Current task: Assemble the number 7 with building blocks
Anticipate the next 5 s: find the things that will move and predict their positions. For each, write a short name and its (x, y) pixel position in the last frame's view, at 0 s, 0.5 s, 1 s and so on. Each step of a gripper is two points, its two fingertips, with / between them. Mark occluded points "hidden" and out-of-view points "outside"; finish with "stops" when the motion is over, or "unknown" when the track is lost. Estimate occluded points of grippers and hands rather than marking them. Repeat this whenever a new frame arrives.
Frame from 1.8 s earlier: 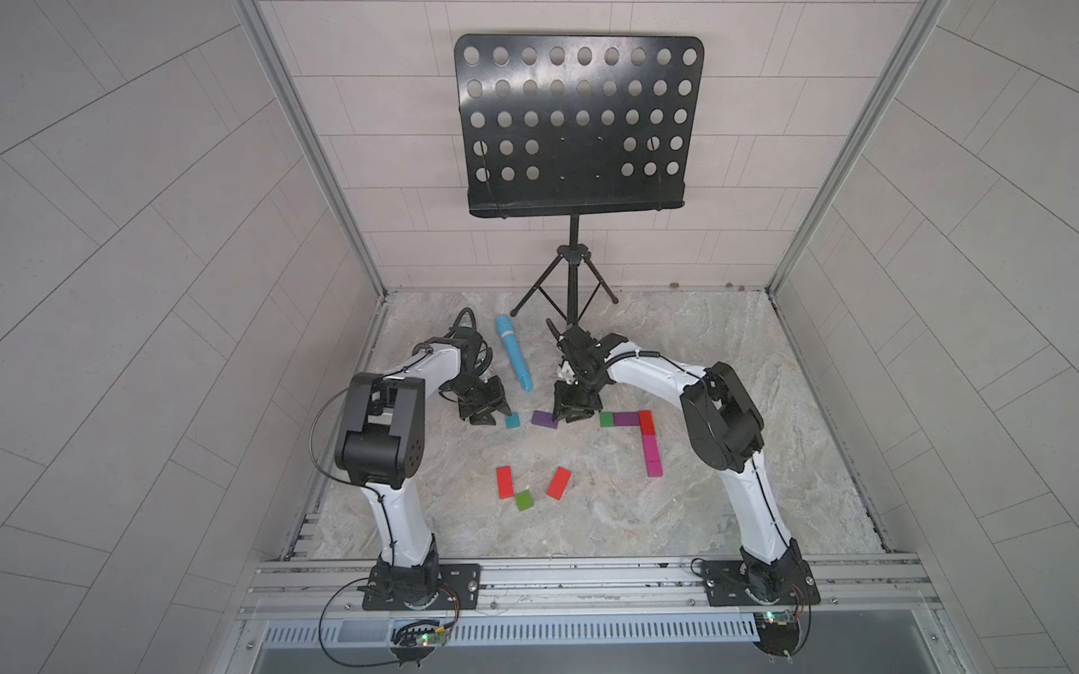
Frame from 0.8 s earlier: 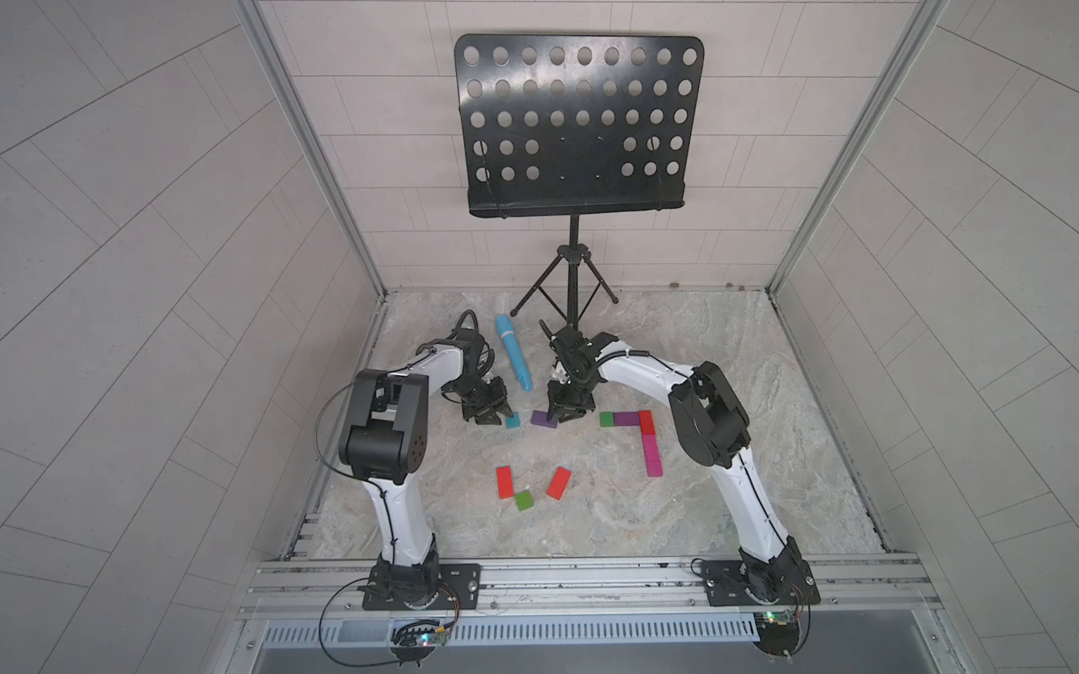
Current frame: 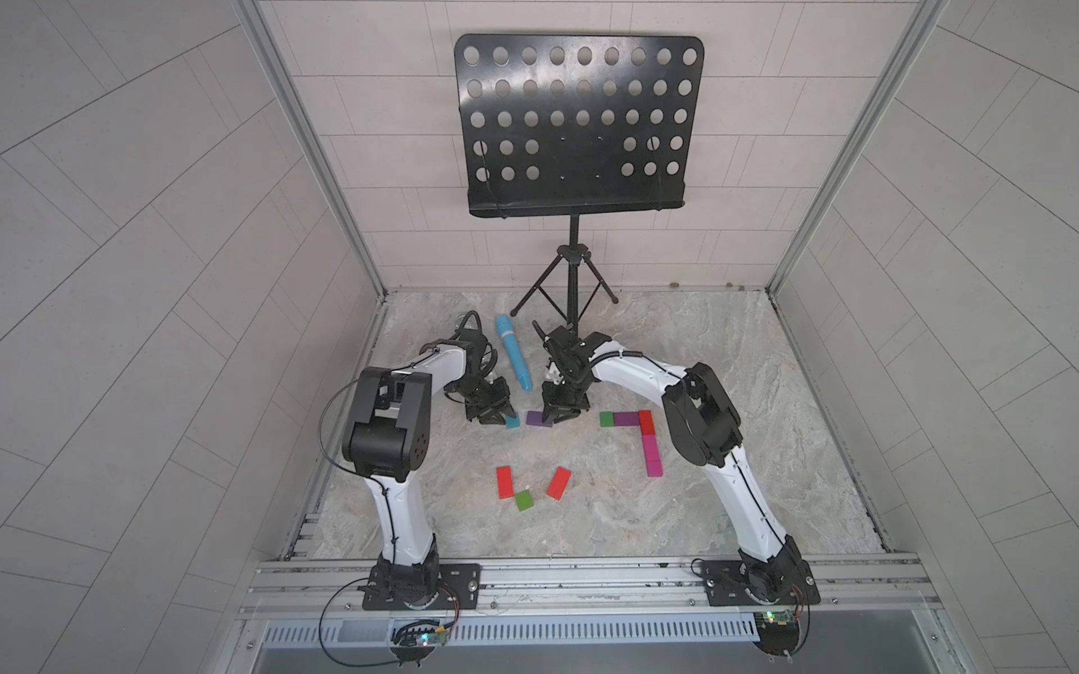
red rectangular block: (558, 484) (558, 484) (558, 484) (558, 484) (558, 484) (558, 484) (558, 484) (558, 484) (558, 484) (559, 473) (557, 445)
left gripper: (506, 423)/(516, 416) (507, 422)/(517, 415) (507, 420)/(517, 413) (507, 420)/(518, 413) (507, 420)/(518, 413) (502, 419)/(518, 409) (487, 427)/(510, 416) (471, 445)/(497, 434) stops
right gripper: (543, 418)/(556, 421) (541, 418)/(555, 421) (540, 418)/(554, 421) (538, 418)/(552, 421) (538, 418)/(552, 420) (540, 414)/(559, 415) (549, 435)/(573, 435) (554, 476)/(582, 476) (549, 480)/(574, 479) (549, 471)/(570, 469) (548, 443)/(569, 442)

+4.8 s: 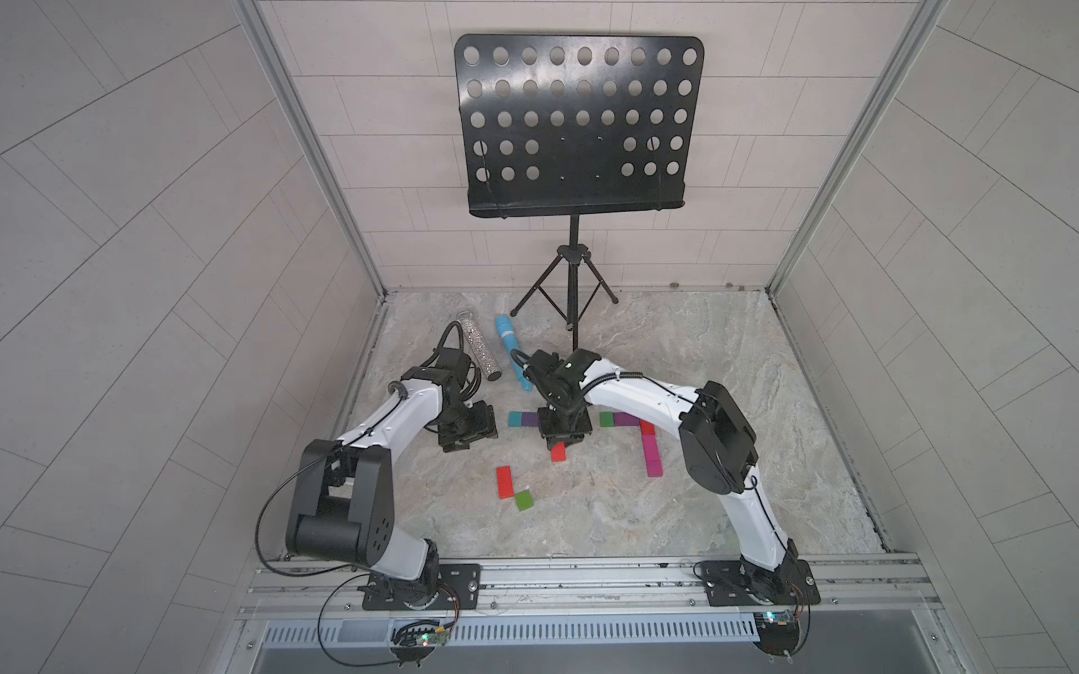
red rectangular block: (556, 448) (558, 440) (560, 432) stops
left gripper: (469, 448)/(496, 436) (474, 441)/(500, 429) (479, 434)/(504, 422) (484, 426)/(507, 415) (489, 421)/(511, 409) (497, 421)/(516, 413) (501, 423)/(518, 415) stops
right gripper: (548, 447)/(568, 445) (548, 438)/(569, 438) (549, 430)/(570, 430) (550, 421)/(572, 423) (550, 411)/(572, 411) (563, 413)/(578, 416) (563, 414)/(575, 417) stops

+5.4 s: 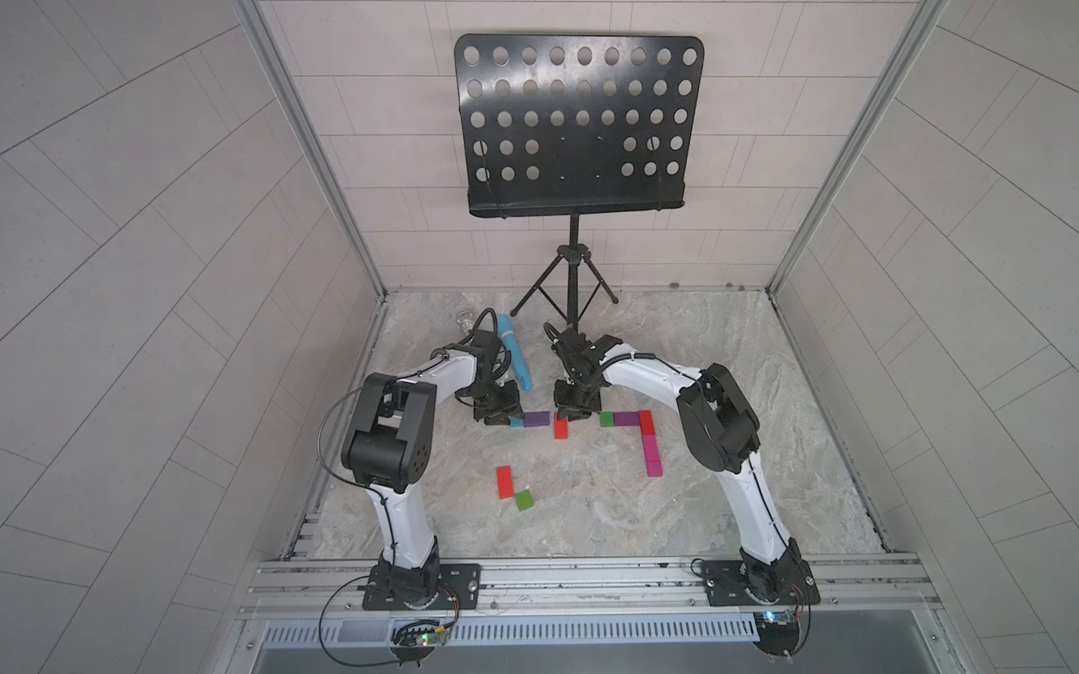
left gripper: (511, 423)/(523, 416) (511, 423)/(523, 416) (511, 420)/(524, 413) (511, 420)/(524, 413) (510, 420)/(526, 412) (498, 415)/(519, 405) (488, 412)/(510, 398) stops
right gripper: (560, 416)/(570, 420) (560, 416)/(570, 420) (558, 416)/(568, 420) (556, 416)/(567, 419) (556, 411)/(573, 414) (557, 419)/(573, 423) (558, 438)/(566, 443) stops

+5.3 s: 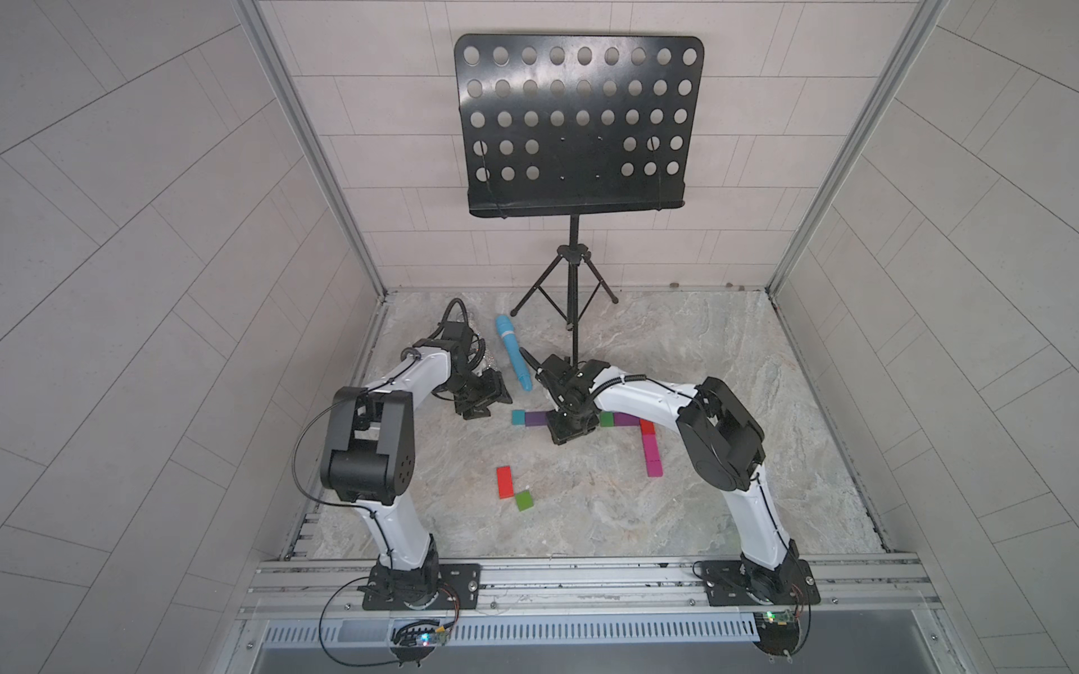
left gripper: (489, 416)/(511, 403) (493, 414)/(514, 404) (497, 413)/(518, 406) (496, 412)/(518, 406) (496, 413)/(518, 407) (496, 415)/(519, 409) (496, 415)/(521, 409) (454, 406)/(490, 391) (412, 442)/(455, 414) (405, 453)/(446, 424) (405, 455)/(446, 426)
right gripper: (553, 438)/(560, 443) (553, 426)/(561, 431) (554, 414)/(562, 419) (564, 409)/(570, 415) (565, 409)/(572, 415) (566, 409)/(573, 415) (566, 409)/(573, 415) (540, 431)/(548, 437) (513, 481)/(532, 476) (495, 491)/(523, 481) (496, 490)/(520, 482)

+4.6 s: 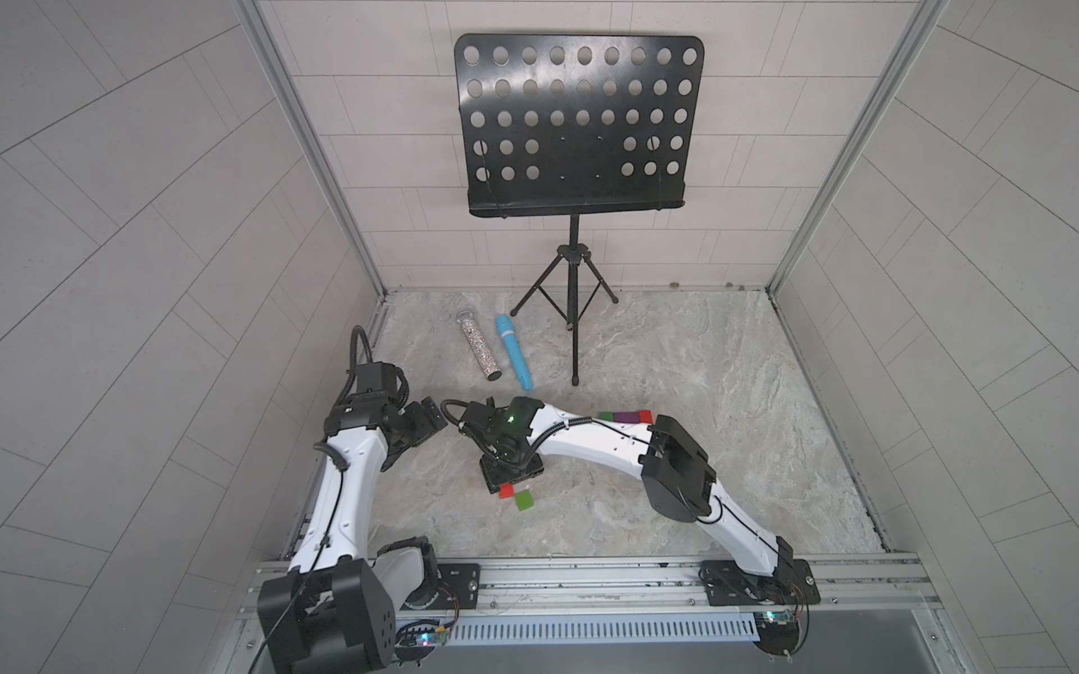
red rectangular block: (504, 482) (507, 482) (526, 470) (545, 457) (563, 445) stops
left gripper: (405, 453)/(445, 425) (405, 455)/(447, 426) (421, 453)/(461, 426) (438, 450)/(476, 425) (455, 448)/(491, 425) stops
right gripper: (492, 490)/(521, 480) (497, 490)/(519, 482) (516, 477)/(538, 471) (534, 463)/(556, 459) (553, 450)/(575, 448) (550, 456)/(572, 454) stops

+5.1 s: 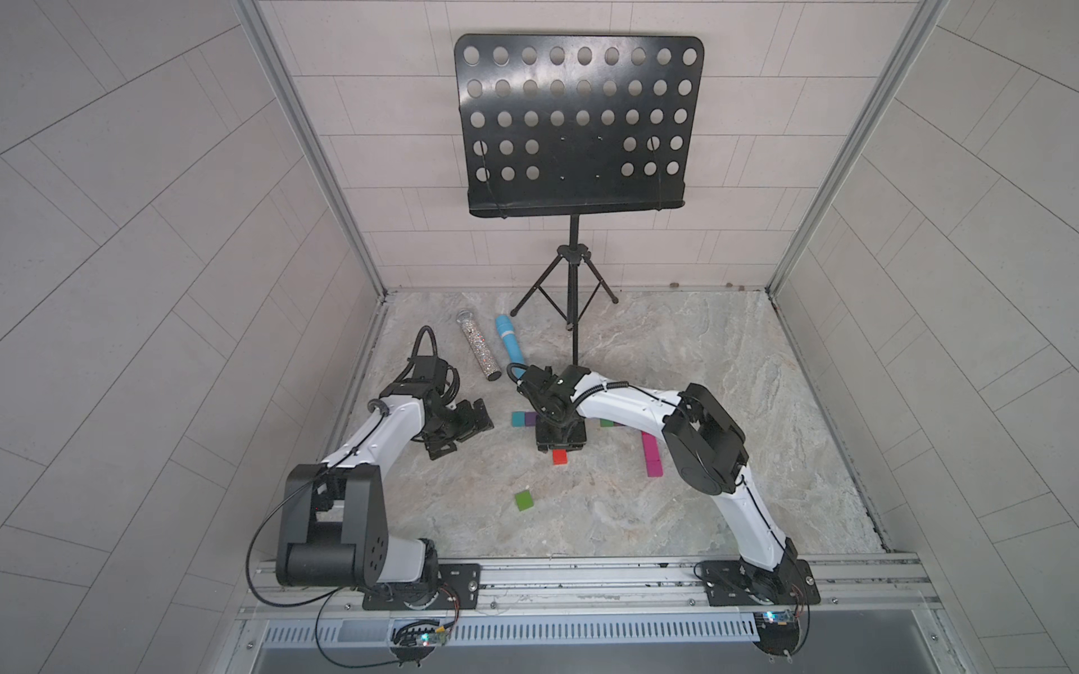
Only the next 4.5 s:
left gripper: (457, 448)/(492, 425) (457, 448)/(492, 425) (457, 448)/(492, 425) (457, 448)/(492, 425) (457, 448)/(492, 425) (457, 448)/(492, 425) (457, 449)/(492, 425) (453, 451)/(488, 426) (443, 457)/(473, 427) (435, 462)/(462, 428)
right gripper: (543, 450)/(575, 448) (546, 446)/(576, 445) (548, 443)/(577, 443) (545, 446)/(574, 446) (542, 448)/(573, 446) (541, 447)/(572, 445) (541, 447)/(572, 445) (534, 454)/(568, 450) (518, 486)/(552, 476) (504, 511)/(539, 497)

